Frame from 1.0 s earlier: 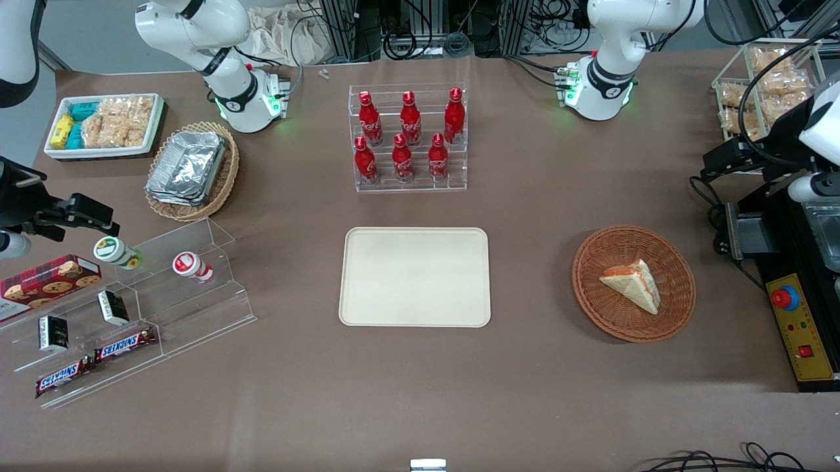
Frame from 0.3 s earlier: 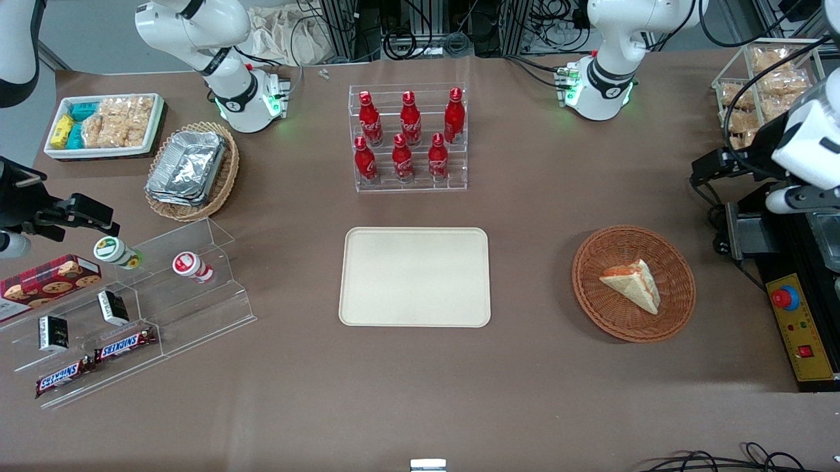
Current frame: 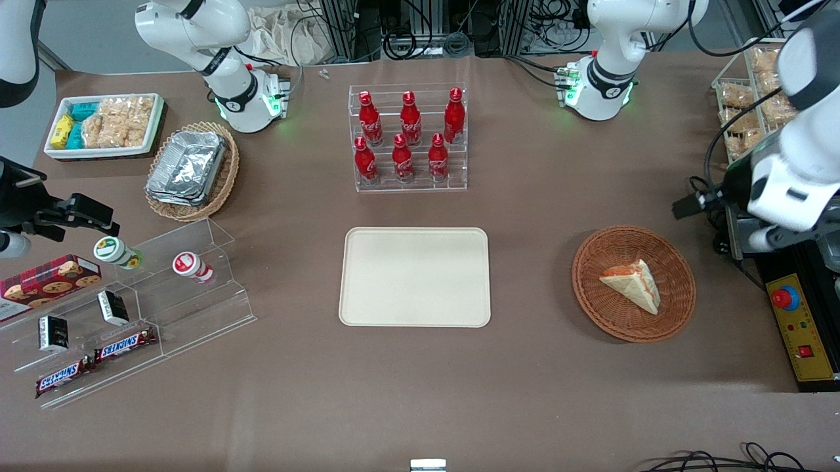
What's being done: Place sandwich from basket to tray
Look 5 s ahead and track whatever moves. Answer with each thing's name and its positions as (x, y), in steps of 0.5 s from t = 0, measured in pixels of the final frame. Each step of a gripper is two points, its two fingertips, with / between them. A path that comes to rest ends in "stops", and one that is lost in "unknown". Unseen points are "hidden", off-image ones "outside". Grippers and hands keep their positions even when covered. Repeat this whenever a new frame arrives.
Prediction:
triangular sandwich: (633, 285) (633, 285) (633, 285) (637, 275) (589, 256) (491, 254) (473, 275) (467, 279) stops
gripper: (677, 224)/(722, 208) (639, 267)/(667, 242) (625, 290)/(647, 266) (635, 291)/(645, 280) (590, 241)/(598, 237) (464, 238)/(472, 237) (461, 271)/(468, 271) (454, 272)/(478, 272) (475, 270)/(517, 264) (576, 203)/(627, 201) (678, 164)/(733, 166)

